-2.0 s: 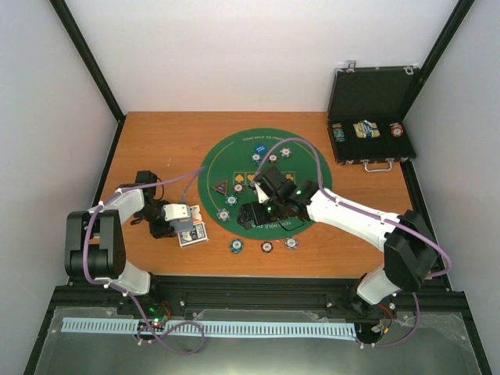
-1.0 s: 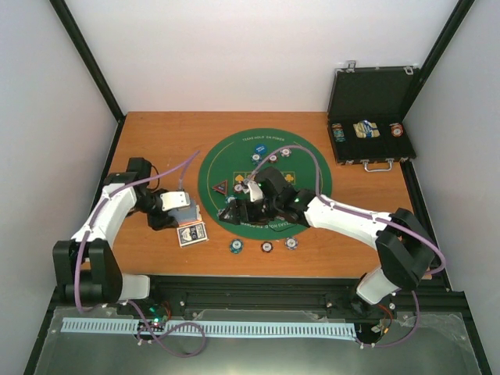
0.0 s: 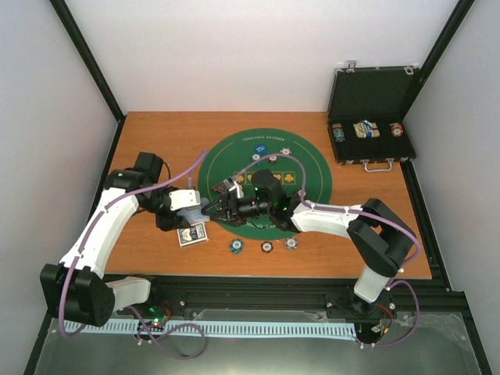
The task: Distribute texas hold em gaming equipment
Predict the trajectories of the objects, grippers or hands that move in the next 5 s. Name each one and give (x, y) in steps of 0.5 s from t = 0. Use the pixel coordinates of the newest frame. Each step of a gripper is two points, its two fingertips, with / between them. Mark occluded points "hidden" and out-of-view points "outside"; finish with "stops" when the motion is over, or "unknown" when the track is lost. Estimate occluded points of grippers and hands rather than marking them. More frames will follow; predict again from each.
deck of blue-backed playing cards: (195, 212) (196, 215) (196, 219) (196, 224) (194, 226) (193, 227) (191, 229) (191, 230) (190, 231) stops
blue-backed playing card: (195, 212) (196, 215) (196, 219) (196, 224) (195, 226) (194, 227) (192, 229) (191, 230) (191, 231) stops
robot's left gripper: (187, 208)/(189, 226) (187, 208)/(189, 227) (188, 203)/(192, 233) (193, 209)/(195, 240) (192, 217)/(194, 244) (191, 218)/(193, 238) (191, 215)/(192, 243) (189, 220)/(190, 241) (188, 219)/(189, 240) (187, 219)/(188, 240) (188, 218)/(188, 248)
robot's right gripper: (202, 212)/(210, 218) (195, 214)/(200, 219) (197, 218)/(199, 220) (199, 226)/(200, 228) (194, 225)/(195, 226) (193, 226)/(194, 228) (191, 227)/(193, 228) (190, 228)/(191, 229) stops

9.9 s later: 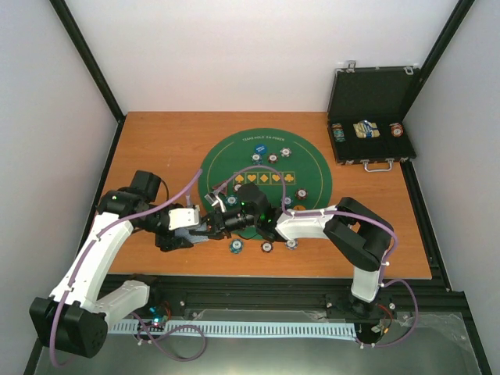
blue-backed playing card: (192, 232) (192, 233) (191, 234) (191, 235) (194, 233) (198, 231) (199, 230) (199, 230) (201, 227) (220, 202) (216, 185)
robot's right gripper: (190, 232)/(191, 233) (190, 232)/(192, 233) (186, 230)/(192, 235) (185, 233)/(192, 238) (195, 231)/(199, 233) (201, 229)/(203, 229) (206, 225)/(212, 228) (207, 226)/(211, 228) (209, 228)/(209, 228) (229, 201)/(230, 201) (219, 185)/(219, 186)

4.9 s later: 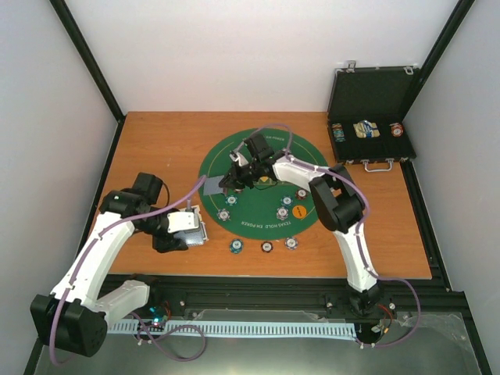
blue-backed playing card: (188, 235) (188, 236) (187, 236) (188, 236) (188, 234) (189, 232) (189, 230) (191, 228) (197, 225) (210, 213) (241, 158)
robot's right gripper: (220, 186)/(220, 186) (217, 177)/(218, 177) (223, 172)/(232, 176) (218, 205)/(232, 210) (204, 225)/(215, 229) (191, 227)/(202, 231) (184, 229)/(193, 233) (193, 227)/(200, 230) (200, 224)/(204, 226) (213, 216)/(213, 216) (250, 154)/(250, 155)

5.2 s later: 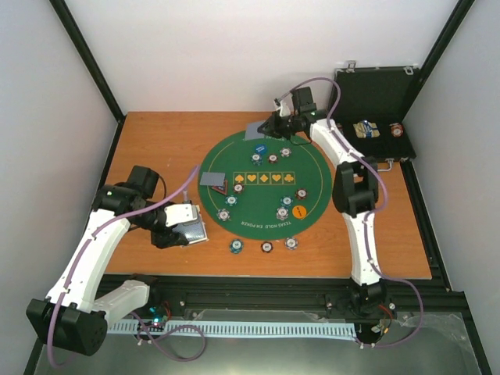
blue-backed playing card: (257, 130) (265, 143) stops
blue-backed playing card: (187, 229) (187, 229) (187, 229) (187, 229) (187, 230) (187, 227) (187, 226) (188, 226) (194, 225) (200, 224) (218, 215)
robot's right gripper: (258, 131)/(259, 131) (263, 141)/(268, 144) (269, 138)/(280, 143) (251, 165)/(263, 170) (216, 215)/(226, 217) (202, 226)/(211, 228) (195, 229)/(204, 230) (183, 226)/(191, 229) (188, 225)/(193, 227) (197, 224)/(201, 225) (211, 219)/(212, 220)

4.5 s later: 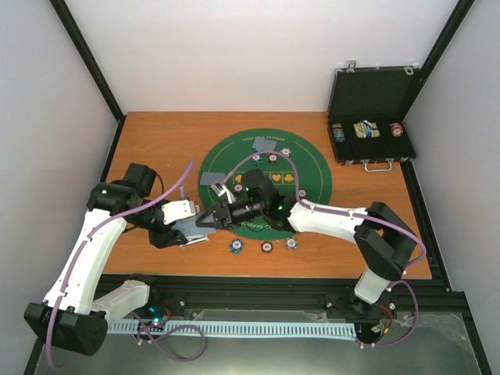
blue-backed playing card: (200, 223) (220, 214) (245, 204) (279, 191) (278, 193) (279, 198) (275, 209) (272, 219) stops
robot's right gripper: (198, 224)/(202, 225) (213, 219)/(213, 219) (260, 195)/(260, 195) (279, 191)/(279, 191) (277, 194)/(278, 194) (278, 198)/(278, 198) (266, 211)/(267, 211) (271, 218)/(277, 220) (282, 213)/(294, 216) (234, 212)/(247, 215) (203, 223)/(213, 226)

